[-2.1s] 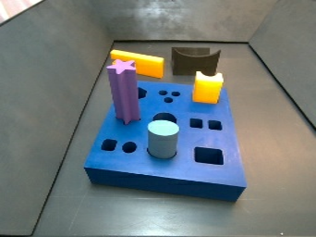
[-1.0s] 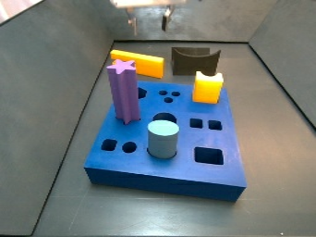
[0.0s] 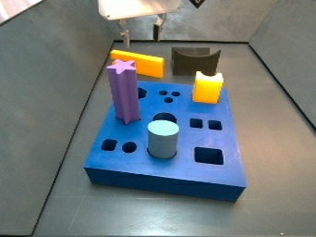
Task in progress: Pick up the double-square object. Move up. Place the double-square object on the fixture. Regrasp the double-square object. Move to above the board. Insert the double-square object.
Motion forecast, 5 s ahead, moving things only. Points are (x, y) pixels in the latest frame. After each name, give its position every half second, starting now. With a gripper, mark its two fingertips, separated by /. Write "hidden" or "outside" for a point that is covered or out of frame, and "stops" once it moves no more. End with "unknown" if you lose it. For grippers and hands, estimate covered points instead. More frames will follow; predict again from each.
yellow double-square peg: (138, 64) (138, 64) (138, 64) (138, 64) (138, 64) (138, 64) (139, 64) (137, 64) (140, 62) (139, 46) (139, 34)
gripper: (156, 42)/(130, 48) (152, 54)/(134, 63) (152, 62)/(136, 72) (162, 70)/(148, 80) (163, 61)/(149, 72) (162, 55)/(146, 66) (156, 61)/(149, 66) (153, 62)/(146, 67) (156, 58)/(149, 63) (156, 43)/(148, 47) (156, 30)/(148, 34)

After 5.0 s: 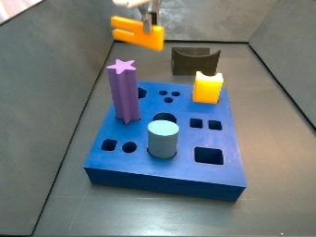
yellow double-square peg: (139, 34) (145, 18) (156, 7) (174, 5) (191, 5) (200, 16) (198, 19) (198, 21) (198, 28) (197, 39) (197, 46)
gripper: (156, 30)/(148, 34) (156, 8)/(148, 12) (175, 1)/(162, 4) outside/(175, 1) outside/(186, 0) (212, 10)/(196, 12) (211, 11)/(195, 11) (211, 11)/(195, 10) (212, 11)/(195, 10) (208, 34)/(193, 33) (208, 40)/(193, 40)

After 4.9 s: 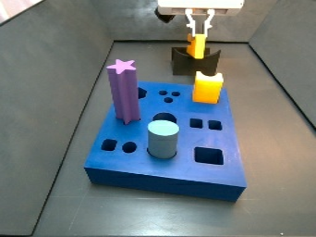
gripper: (208, 40)/(193, 40) (208, 40)/(193, 40) (221, 27)/(187, 27) outside outside outside outside outside outside outside outside

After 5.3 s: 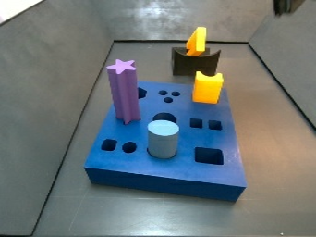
yellow double-square peg: (196, 43) (196, 43) (197, 43) (202, 32) (207, 13) (202, 0) hidden hidden (147, 0) (146, 0) (145, 0)
gripper: outside (220, 19)/(187, 20) (216, 44)/(185, 45) (209, 44)/(195, 45) (215, 19)/(198, 19) outside outside outside outside outside outside

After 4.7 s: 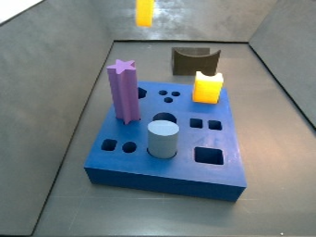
yellow double-square peg: (145, 0) (144, 0) (147, 0) (152, 0) (167, 0) (180, 0) (192, 1) (211, 11) (219, 41) (226, 71) (219, 84)
gripper: outside outside outside outside outside outside outside outside (217, 20)/(215, 12) (222, 57)/(221, 46) (216, 73)/(215, 61)

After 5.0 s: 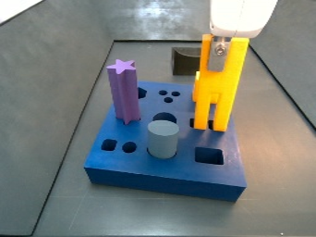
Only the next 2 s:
yellow double-square peg: (219, 84) (219, 81) (202, 90) (204, 102) (211, 108)
blue board with holes: (167, 137) (168, 135) (159, 132) (161, 132) (167, 133)
purple star peg: (124, 93) (125, 92) (118, 89) (119, 89) (125, 89)
light blue oval peg: (163, 140) (164, 138) (152, 134) (154, 134) (160, 134)
yellow arch peg: (207, 89) (207, 87) (199, 85) hidden (209, 86)
gripper: (216, 73)/(215, 61) (217, 70)/(215, 58) (199, 77)/(200, 65) (201, 97)/(202, 84) (209, 100)/(210, 87)

